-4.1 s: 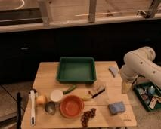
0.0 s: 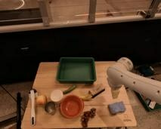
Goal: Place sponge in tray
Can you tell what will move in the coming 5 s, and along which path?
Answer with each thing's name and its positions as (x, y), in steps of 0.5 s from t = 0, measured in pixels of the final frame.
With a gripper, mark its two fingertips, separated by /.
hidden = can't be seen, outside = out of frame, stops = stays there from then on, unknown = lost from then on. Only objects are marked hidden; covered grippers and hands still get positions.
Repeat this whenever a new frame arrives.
blue sponge: (117, 108) (117, 108) (117, 108) (117, 107) (116, 107) (116, 106) (115, 105) (115, 104) (115, 104) (114, 103) (114, 102)
robot's right gripper: (116, 99)/(109, 82) (119, 106)/(111, 87) (121, 108)/(112, 91) (121, 114)/(111, 97) (121, 115)/(111, 97) (122, 115)/(112, 97) (121, 114)/(113, 99) (119, 114)/(112, 100) (116, 107)/(114, 103) (116, 103)/(114, 99) (118, 108)/(111, 96)

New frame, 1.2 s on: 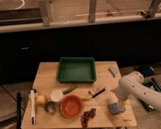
blue sponge: (117, 108) (117, 107) (116, 106) (116, 106) (115, 105) (115, 104) (114, 103) (114, 103) (114, 102) (113, 101) (112, 100)
robot's right gripper: (122, 110)/(112, 93) (121, 115)/(111, 98) (122, 115)/(112, 97) (122, 115)/(112, 97) (120, 114)/(112, 100) (118, 112)/(112, 102) (116, 105)/(114, 103) (118, 106)/(113, 98) (118, 107)/(112, 96) (118, 108)/(111, 95) (118, 110)/(110, 94)

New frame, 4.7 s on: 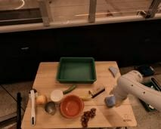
blue sponge: (113, 101) (112, 99) (111, 98) (109, 96) (108, 95) (107, 93) (106, 92) (105, 90) (104, 89) (103, 87) (101, 86)
robot's right gripper: (118, 108)/(111, 94) (117, 110)/(109, 94) (116, 110)/(108, 94) (115, 109)/(108, 95) (114, 110)/(108, 96) (113, 108)/(108, 97) (112, 105)/(109, 98) (110, 99)/(109, 97) (106, 94)/(106, 92) (101, 90)/(100, 88) (97, 85)/(97, 84)

